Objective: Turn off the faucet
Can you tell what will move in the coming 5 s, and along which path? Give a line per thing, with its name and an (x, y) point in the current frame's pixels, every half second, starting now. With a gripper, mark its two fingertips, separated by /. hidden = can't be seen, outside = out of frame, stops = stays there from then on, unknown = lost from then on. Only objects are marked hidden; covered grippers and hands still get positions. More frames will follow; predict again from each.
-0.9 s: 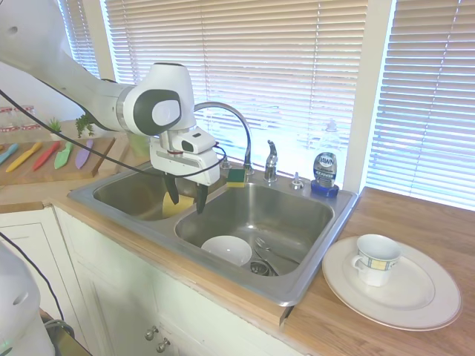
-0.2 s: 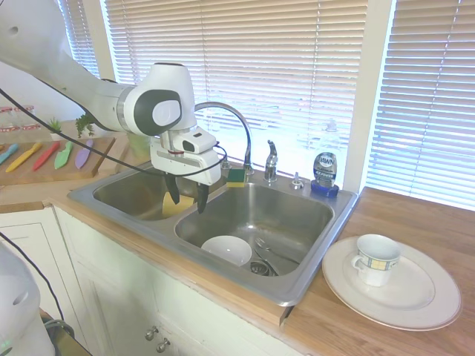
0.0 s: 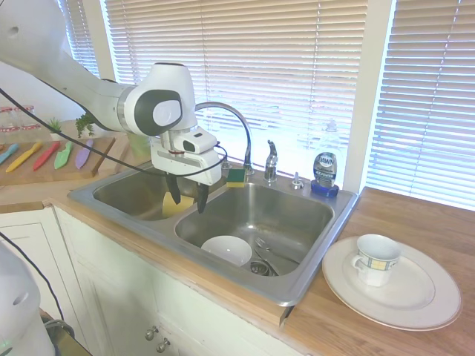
gripper: (203, 209)/(180, 200) (199, 208)/(184, 202) (203, 197)/(196, 195) (232, 162)/(232, 162) (258, 137)/(258, 137) (269, 125)/(269, 125) (276, 139)/(276, 139) (275, 142)/(275, 142) (275, 154)/(275, 154) (271, 153)/(271, 153) (269, 158)/(269, 158)

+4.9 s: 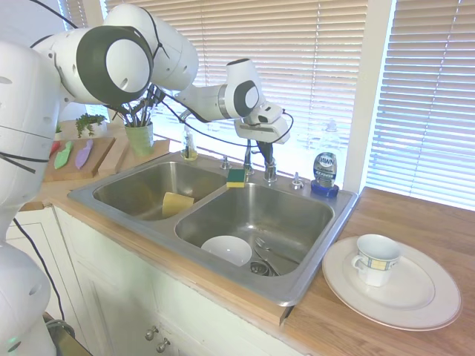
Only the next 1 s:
gripper: (270, 158)/(270, 158) (260, 170)/(260, 170) (240, 180)/(240, 180)

